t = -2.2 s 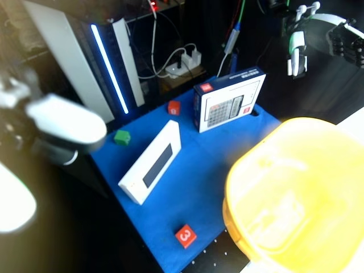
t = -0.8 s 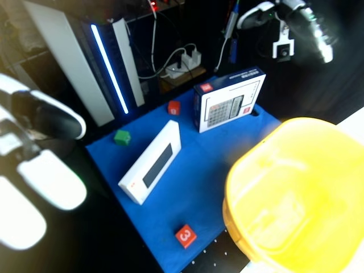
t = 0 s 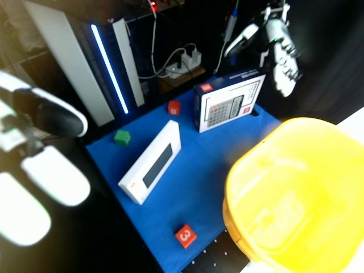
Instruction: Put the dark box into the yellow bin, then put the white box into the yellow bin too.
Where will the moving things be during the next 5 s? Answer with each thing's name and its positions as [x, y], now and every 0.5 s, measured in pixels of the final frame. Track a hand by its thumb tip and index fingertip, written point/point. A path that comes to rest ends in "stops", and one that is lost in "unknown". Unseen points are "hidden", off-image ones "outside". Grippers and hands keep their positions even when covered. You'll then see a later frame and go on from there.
dark blue and white calculator box: [229, 99] [228, 99] [227, 99] [233, 82] [251, 59] [281, 52] [304, 70] [320, 99] [303, 180] [303, 215] [311, 226]
left robot hand: [81, 127]/[84, 196] [79, 131]/[80, 202] [81, 128]/[83, 199] [82, 126]/[87, 194] [92, 124]/[112, 179] [114, 121]/[150, 172] [130, 122]/[174, 171] [141, 123]/[189, 168] [145, 124]/[195, 166] [155, 120]/[196, 153] [163, 115]/[195, 140]
right robot hand: [226, 55]/[286, 93] [225, 69]/[266, 108] [232, 76]/[247, 106] [243, 59]/[249, 85] [264, 42]/[270, 65] [297, 45]/[304, 64] [314, 59]/[333, 77] [318, 74]/[355, 93] [317, 88]/[363, 82] [303, 82]/[363, 74] [291, 72]/[363, 71]

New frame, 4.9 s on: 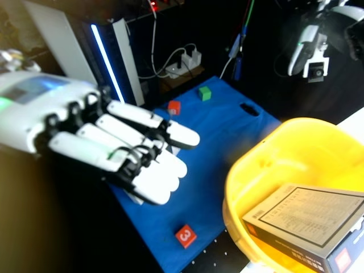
flat white box: [151, 162] [151, 162] [151, 162] [151, 162] [151, 162] [151, 162] [153, 161] [161, 156] [175, 138] [189, 127] [203, 116]
left robot hand: [164, 117]/[196, 141] [161, 111]/[189, 137] [139, 117]/[167, 140] [134, 119]/[168, 144] [127, 135]/[173, 159] [130, 151]/[172, 166] [131, 160]/[157, 165] [137, 155]/[162, 161] [152, 136]/[175, 148] [163, 127]/[188, 134] [174, 118]/[200, 121]
right robot hand: [291, 73]/[363, 71] [289, 65]/[363, 69] [275, 64]/[358, 76] [272, 64]/[352, 75] [270, 64]/[349, 73] [269, 63]/[348, 71] [267, 63]/[344, 72] [266, 64]/[342, 75] [261, 71]/[335, 82] [259, 64]/[333, 78] [256, 58]/[332, 75]

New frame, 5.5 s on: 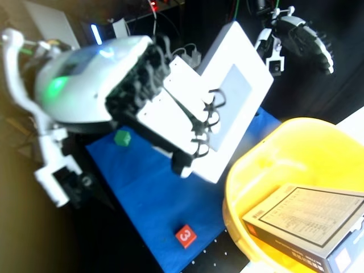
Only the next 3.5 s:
flat white box: [217, 105] [231, 104] [260, 103] [284, 100] hidden hidden [298, 191] [298, 191]
left robot hand: [185, 108]/[213, 107] [194, 106]/[227, 96] [228, 105]/[265, 97] [267, 106]/[326, 92] [269, 108]/[363, 76] [244, 108]/[363, 53] [183, 98]/[292, 16] [139, 85]/[212, 2]
right robot hand: [254, 52]/[330, 72] [256, 42]/[331, 47] [257, 34]/[339, 24] [254, 30]/[347, 8] [249, 28]/[344, 11] [249, 27]/[343, 15] [252, 27]/[342, 17] [259, 29]/[346, 12]

